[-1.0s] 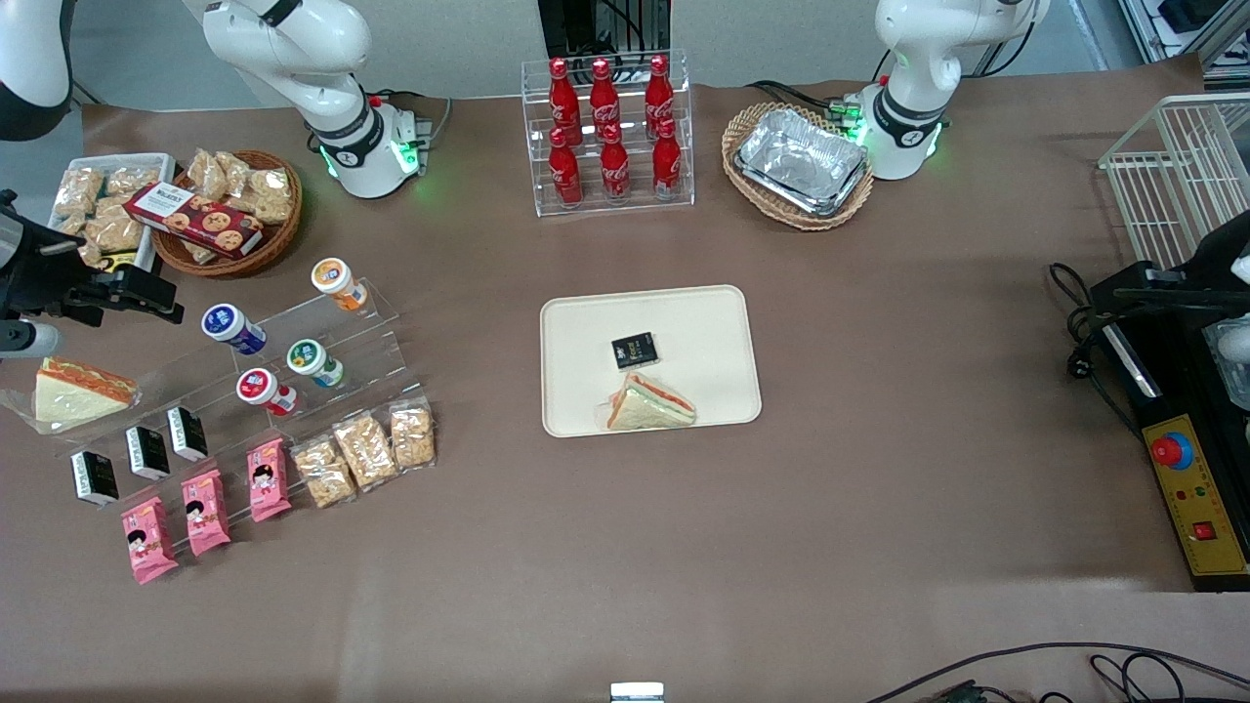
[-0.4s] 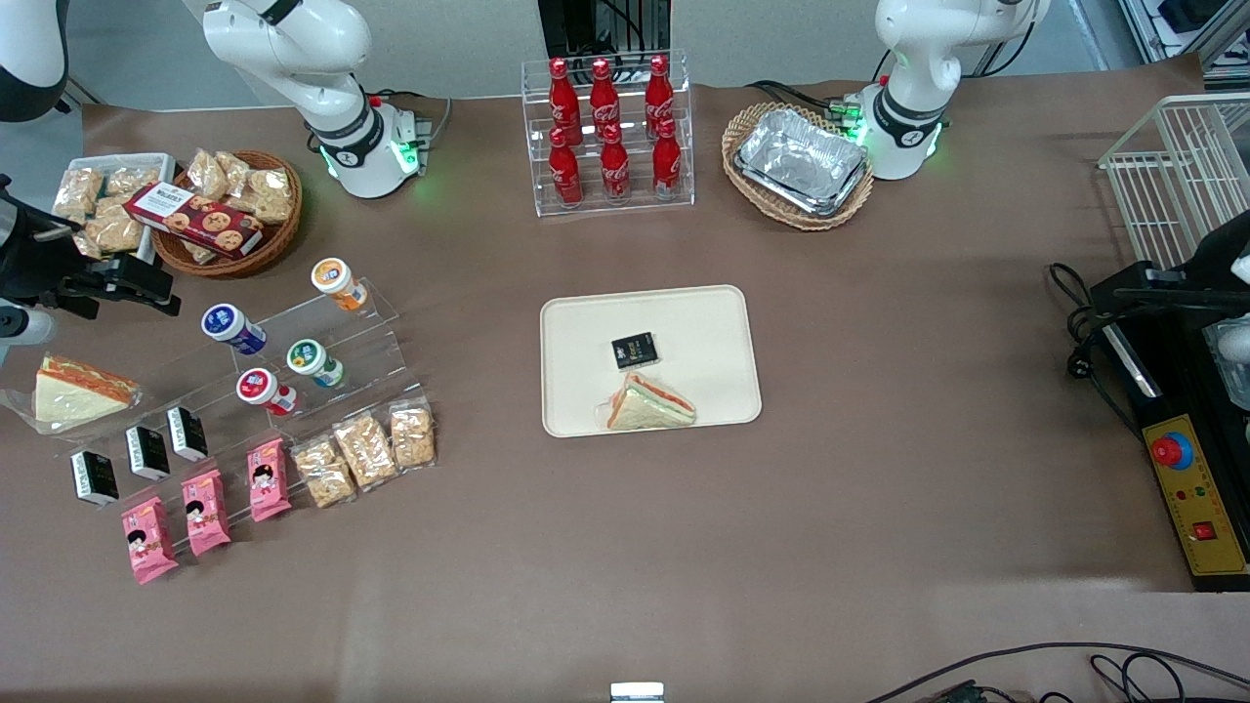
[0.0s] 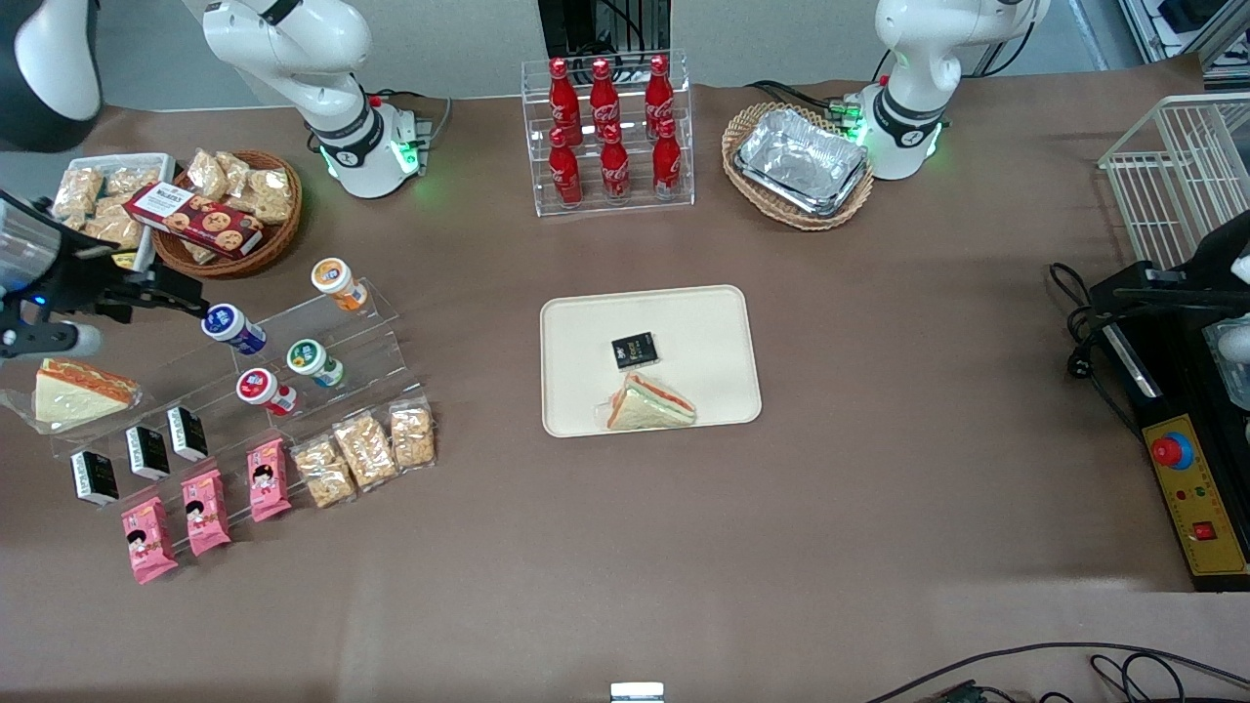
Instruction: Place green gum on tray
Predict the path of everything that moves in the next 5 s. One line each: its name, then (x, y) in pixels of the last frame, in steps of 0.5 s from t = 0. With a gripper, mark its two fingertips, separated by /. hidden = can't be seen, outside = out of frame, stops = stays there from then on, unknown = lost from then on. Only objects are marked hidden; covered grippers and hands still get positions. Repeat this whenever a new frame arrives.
green gum bottle: (314, 363) (314, 363) (314, 363) (314, 363) (314, 363) (314, 363) (314, 363) (314, 363) (312, 361) (292, 344) (259, 313)
gripper: (136, 316)/(206, 312) (201, 333)/(264, 329) (244, 347)/(302, 342) (263, 357)/(319, 351) (277, 364)/(331, 357) (282, 367)/(335, 360) (289, 367)/(341, 360) (296, 367)/(339, 361) (304, 367)/(336, 362) (283, 356)/(317, 350) (225, 308)/(264, 300)

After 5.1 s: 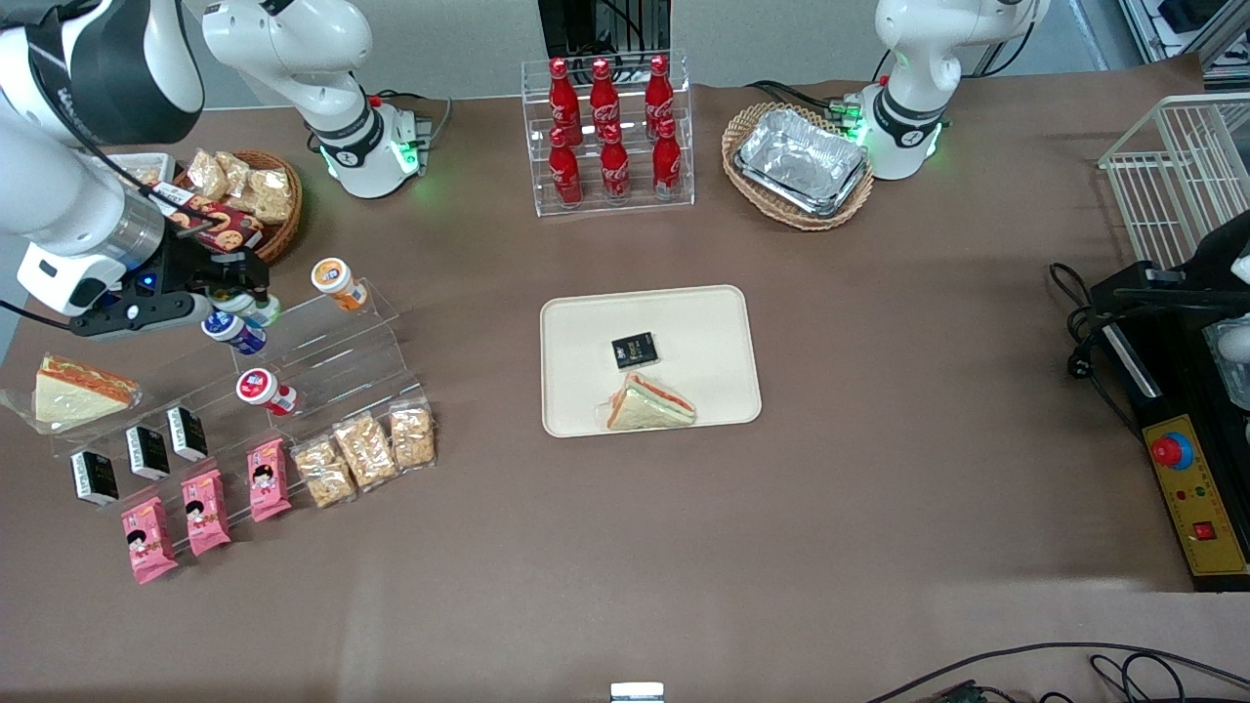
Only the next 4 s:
green gum bottle: (250, 305) (388, 272) (524, 269) (568, 317) (562, 326) stops
gripper: (226, 304)/(266, 296) (359, 269)/(399, 266) (510, 261)/(547, 263) (557, 311)/(589, 313) (555, 322)/(585, 325) (554, 326)/(582, 329) (547, 325)/(588, 329) (505, 320)/(557, 324) (342, 294)/(407, 295)

